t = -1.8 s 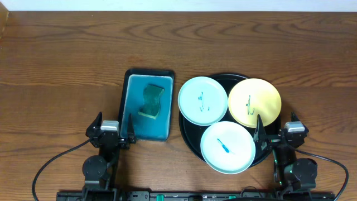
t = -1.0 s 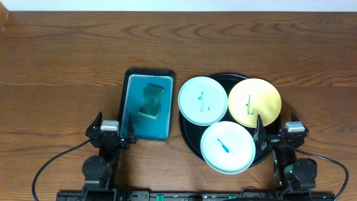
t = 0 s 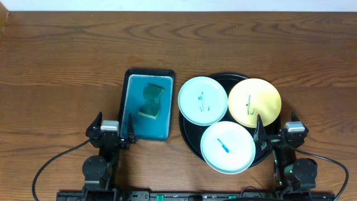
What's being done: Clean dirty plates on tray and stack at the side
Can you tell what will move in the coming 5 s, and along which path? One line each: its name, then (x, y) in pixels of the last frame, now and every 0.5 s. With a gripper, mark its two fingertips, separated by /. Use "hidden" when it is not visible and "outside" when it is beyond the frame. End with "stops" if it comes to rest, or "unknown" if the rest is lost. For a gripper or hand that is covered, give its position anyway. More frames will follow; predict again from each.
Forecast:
robot's left gripper: (103, 113)/(130, 115) (103, 113)/(130, 115) (107, 119)/(131, 117) (106, 116)/(130, 112) (102, 106)/(128, 100) (102, 95)/(128, 89) (128, 84)/(148, 84) (145, 98)/(159, 99) (146, 100)/(159, 101) (151, 101)/(153, 101) (148, 97)/(149, 97)
robot's right gripper: (259, 115)/(290, 113) (259, 115)/(290, 113) (259, 116)/(289, 115) (262, 116)/(292, 117) (255, 112)/(283, 115) (250, 108)/(277, 110) stops

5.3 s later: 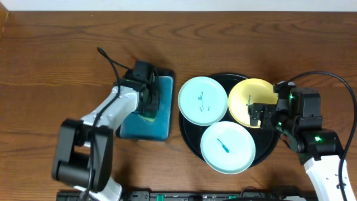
pale mint plate: (228, 147) (228, 147) (228, 147) (228, 147) (228, 147) (228, 147) (228, 147) (227, 147) (226, 143) (224, 140) (224, 138)
pale mint plate: (203, 101) (203, 101) (203, 101) (203, 101) (203, 101) (203, 101) (203, 101) (203, 100) (204, 96) (204, 93) (205, 91)
robot's left gripper: (148, 104)/(150, 104) (148, 103)/(150, 103) (146, 97)/(148, 97) (147, 98)/(149, 98) (147, 99)/(148, 99) (146, 100)/(148, 100) (146, 101)/(148, 101) (146, 101)/(148, 101) (146, 102)/(148, 102) (148, 101)/(149, 101) (149, 95)/(150, 95)
robot's right gripper: (249, 107)/(276, 109) (249, 108)/(276, 110) (247, 113)/(274, 116) (246, 120)/(270, 122) (245, 129)/(265, 132) (244, 134)/(261, 137) (248, 138)/(253, 139) (250, 141)/(252, 142) (248, 143)/(248, 143) (248, 141)/(248, 141) (248, 140)/(248, 140)

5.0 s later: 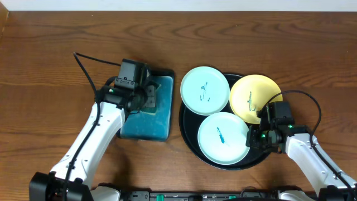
green and yellow sponge: (150, 98) (151, 101) (160, 107) (168, 110) (164, 104) (161, 90) (149, 81) (142, 77) (144, 80) (149, 88) (154, 96)
robot's left gripper: (149, 95)/(150, 95) (149, 99)/(151, 99) (159, 106)/(161, 106) (167, 110)/(169, 110) (161, 102)/(163, 102) (158, 89)/(159, 88) (141, 78)/(142, 77) (138, 76)/(139, 76) (138, 76)/(139, 75) (146, 84)/(147, 83) (150, 96)/(151, 96)

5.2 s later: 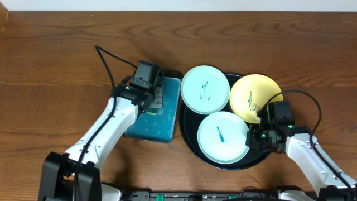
green and yellow sponge: (156, 99) (180, 104) (204, 110) (218, 127) (225, 140) (217, 129) (228, 128) (221, 127) (210, 117) (180, 99) (153, 91)
robot's left gripper: (150, 96)/(151, 96) (150, 101)/(152, 101) (198, 101)/(199, 102) (223, 129)/(224, 130) (224, 138)/(226, 139) (210, 125)/(212, 125) (225, 121)/(226, 121) (222, 131)/(223, 132) (210, 113)/(212, 114) (170, 90)/(172, 90) (149, 93)/(151, 93)

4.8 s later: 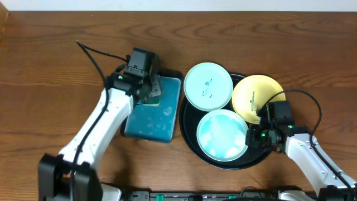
green and yellow sponge: (153, 90) (154, 92) (155, 94) (156, 96) (156, 101) (156, 104) stops
pale mint plate: (223, 135) (223, 135) (223, 135) (223, 135) (220, 135) (218, 132) (224, 125) (230, 117) (233, 109) (225, 101) (228, 99)
robot's left gripper: (148, 89)/(150, 88) (154, 100)/(155, 99) (154, 101)/(156, 101) (153, 95)/(155, 95) (154, 103)/(155, 102) stops
robot's right gripper: (247, 138)/(247, 138) (247, 138)/(247, 138) (247, 138)/(247, 138) (247, 138)/(247, 138) (247, 138)/(247, 138) (242, 135)/(242, 135) (259, 119)/(259, 119) (267, 110)/(267, 110) (253, 102)/(253, 102) (243, 98)/(243, 98) (246, 96)/(246, 96)

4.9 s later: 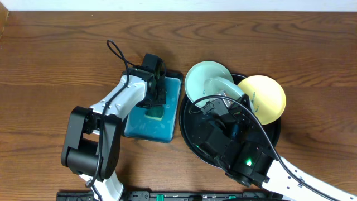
pale mint plate: (228, 99) (229, 98) (235, 100) (261, 92) (311, 94) (328, 104) (317, 98) (314, 98) stops
robot's right gripper: (246, 96)/(246, 96) (246, 96)/(246, 96) (259, 99)/(259, 99) (288, 102)/(288, 102) (336, 118)/(336, 118) (348, 126)/(348, 126) (329, 110)/(332, 116) (293, 93)/(299, 100) (278, 100)/(285, 104) (284, 104)/(288, 106) (284, 104)/(284, 104)

